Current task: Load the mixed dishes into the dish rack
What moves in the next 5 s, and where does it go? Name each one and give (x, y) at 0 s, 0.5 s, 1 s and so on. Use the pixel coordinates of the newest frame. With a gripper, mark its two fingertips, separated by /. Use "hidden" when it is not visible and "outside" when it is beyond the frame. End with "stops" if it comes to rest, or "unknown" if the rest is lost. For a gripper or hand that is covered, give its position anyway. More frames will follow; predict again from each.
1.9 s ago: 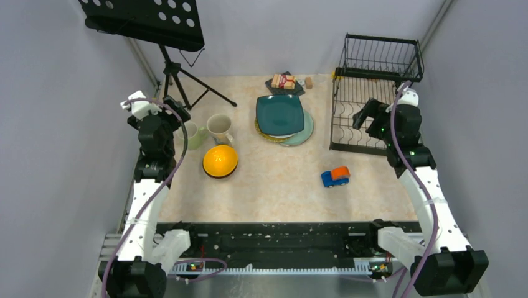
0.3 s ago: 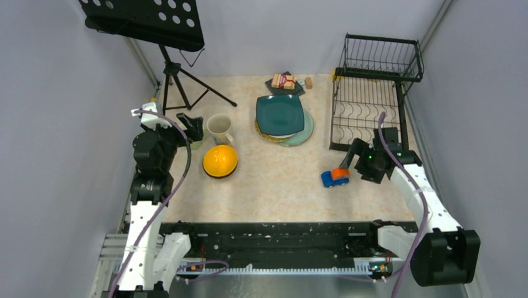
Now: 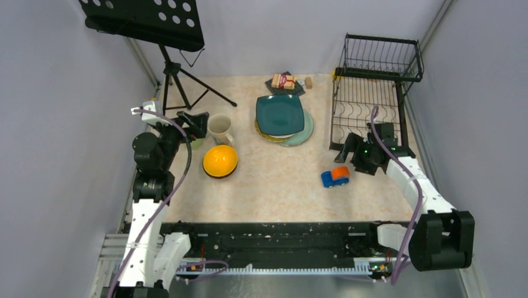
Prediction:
blue and orange toy truck: (336, 177) (320, 180) (305, 183) (272, 185) (247, 183) (242, 183) (242, 186) stops
robot's left gripper: (185, 116)/(206, 112) (193, 115)/(213, 114) (205, 119)/(222, 120) (207, 118)/(224, 120) (245, 121)/(260, 130) (273, 153)/(289, 161) (254, 171)/(272, 178) (246, 178)/(265, 185) (251, 147)/(271, 154) (240, 138)/(263, 142) (251, 125)/(270, 126)
robot's right gripper: (336, 160)/(355, 168) (319, 172)/(335, 179) (300, 170)/(316, 174) (271, 178)/(287, 180) (295, 145)/(314, 149) (330, 135)/(350, 145) (341, 124)/(361, 132) (331, 129)/(350, 134) (315, 116)/(332, 120) (307, 130)/(324, 134) (310, 132)/(326, 137)

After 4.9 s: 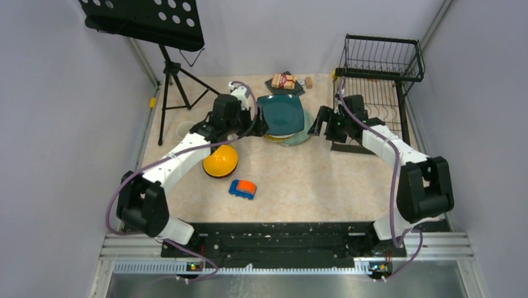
robot's left gripper: (249, 126)/(269, 128) (249, 122)/(265, 121) (253, 121)/(267, 118) (255, 118)/(266, 116) (257, 121)/(264, 120) (260, 120)/(263, 120) (260, 119)/(263, 118) (261, 117)/(262, 116) stops
robot's right gripper: (309, 133)/(326, 138) (313, 136)/(328, 142) (318, 132)/(333, 140) (319, 133)/(334, 141) (325, 131)/(341, 141) (324, 135)/(339, 146) (321, 137)/(336, 148) (317, 138)/(332, 149) (316, 140)/(330, 150) (310, 137)/(324, 147) (308, 134)/(321, 144)

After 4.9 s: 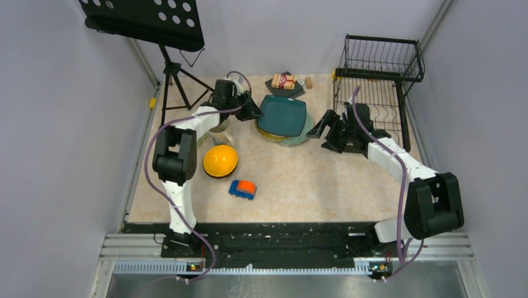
dark teal square plate: (281, 116) (281, 116) (281, 116) (283, 115) (285, 115) (284, 115) (284, 113) (284, 110) (286, 106) (289, 101) (294, 99)
robot's left gripper: (260, 116)/(264, 114) (260, 117)/(264, 115) (260, 117)/(264, 116) (263, 116)/(266, 114) (268, 114)/(271, 112) (268, 117)/(272, 114) (271, 114)/(271, 114) (272, 110)/(272, 110) (272, 105)/(272, 105) (272, 104)/(272, 104) (275, 97)/(275, 97)
robot's right gripper: (308, 135)/(321, 144) (301, 126)/(313, 135) (293, 115)/(305, 125) (290, 115)/(304, 123) (291, 120)/(305, 127) (288, 118)/(303, 124) (288, 118)/(303, 124) (289, 113)/(305, 120) (294, 108)/(310, 116) (307, 111)/(320, 119) (309, 110)/(315, 118)

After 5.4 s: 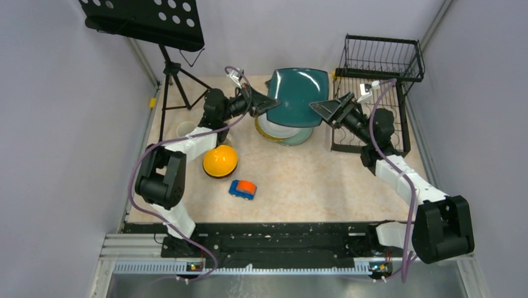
dark teal square plate: (298, 97) (299, 96) (298, 97) (299, 99) (304, 100) (310, 101) (319, 97) (347, 68) (378, 44) (401, 36) (415, 39)
robot's left gripper: (280, 101)/(280, 101) (281, 101)/(281, 101) (281, 103)/(281, 103) (282, 104)/(282, 104) (283, 108)/(285, 103) (270, 110)/(283, 105) (259, 115)/(276, 114) (256, 114)/(274, 114) (252, 113)/(270, 113) (250, 113)/(268, 114) (247, 112)/(265, 113)
robot's right gripper: (311, 103)/(314, 108) (311, 101)/(314, 104) (309, 100)/(312, 103) (310, 104)/(311, 105) (310, 107)/(311, 108) (314, 116)/(316, 117) (329, 99)/(332, 99) (356, 71)/(359, 71) (388, 45)/(391, 45) (439, 22)/(443, 23) (427, 41)/(431, 41)

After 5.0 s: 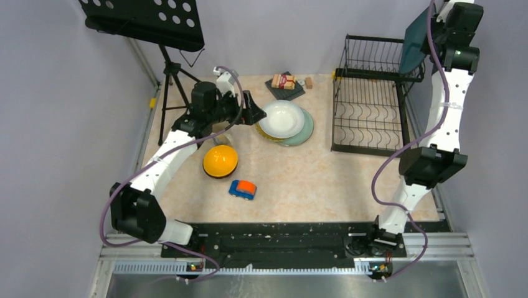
dark teal square plate: (416, 40) (426, 34) (427, 32) (421, 39) (418, 42) (426, 33) (427, 35) (424, 40) (421, 43) (418, 45) (417, 45)
robot's right gripper: (427, 41)/(431, 41) (437, 35)/(441, 36) (437, 33)/(441, 33) (431, 40)/(435, 40) (426, 44)/(429, 44) (437, 33)/(441, 33) (439, 33)/(443, 33) (434, 39)/(438, 39) (428, 46)/(431, 45) (426, 47)/(430, 47) (424, 42)/(440, 42)

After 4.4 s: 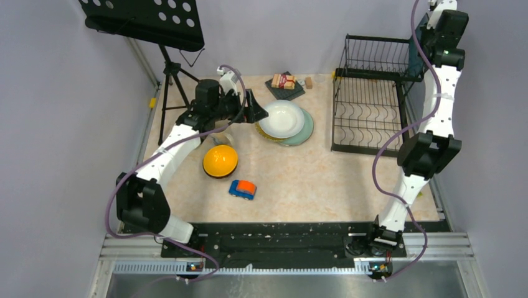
robot's left gripper: (250, 113)/(267, 114) (251, 113)/(267, 114) (252, 115)/(268, 115) (249, 114)/(266, 114) (239, 114)/(256, 109) (238, 112)/(255, 108) (250, 121)/(268, 119) (256, 125)/(270, 123) (260, 124)/(270, 122) (262, 120)/(271, 118) (264, 122)/(270, 121)
robot's right gripper: (426, 47)/(430, 47) (425, 44)/(437, 44) (423, 41)/(442, 41) (427, 34)/(453, 36) (434, 19)/(462, 24) (381, 70)/(399, 75) (345, 121)/(357, 127) (343, 127)/(353, 133) (343, 127)/(353, 134) stops

